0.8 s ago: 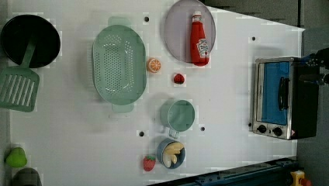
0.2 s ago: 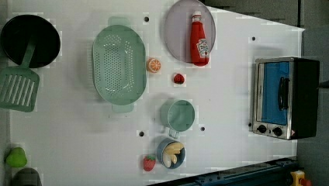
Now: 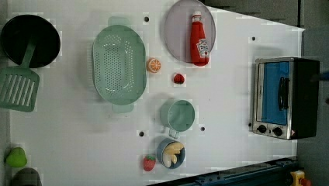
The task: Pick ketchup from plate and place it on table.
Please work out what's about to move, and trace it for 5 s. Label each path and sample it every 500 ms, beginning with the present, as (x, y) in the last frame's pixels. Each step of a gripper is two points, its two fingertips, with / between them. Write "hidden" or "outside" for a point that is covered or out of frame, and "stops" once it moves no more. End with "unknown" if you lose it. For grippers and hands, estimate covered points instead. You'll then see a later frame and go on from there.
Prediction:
red ketchup bottle: (199, 41) (199, 41) (199, 41) (200, 40) (200, 40) (201, 38) (220, 38) (277, 44) (290, 73) (253, 86) (229, 93)
black robot gripper: (310, 79)/(326, 102) (248, 64)/(265, 77) (227, 59)/(246, 67) (206, 54)/(226, 58) (188, 49)/(208, 50) (190, 47)/(204, 47) (208, 48)/(223, 49) (261, 53)/(278, 59) (276, 80)/(291, 86) (241, 92)/(255, 96) (221, 97)/(234, 101)

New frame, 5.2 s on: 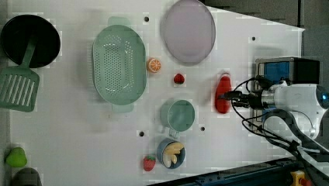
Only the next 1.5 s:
red ketchup bottle: (223, 95) (216, 95) stops
black robot gripper: (218, 97)/(230, 101) (238, 85)/(254, 96) (274, 77)/(288, 95) (295, 77)/(309, 97)

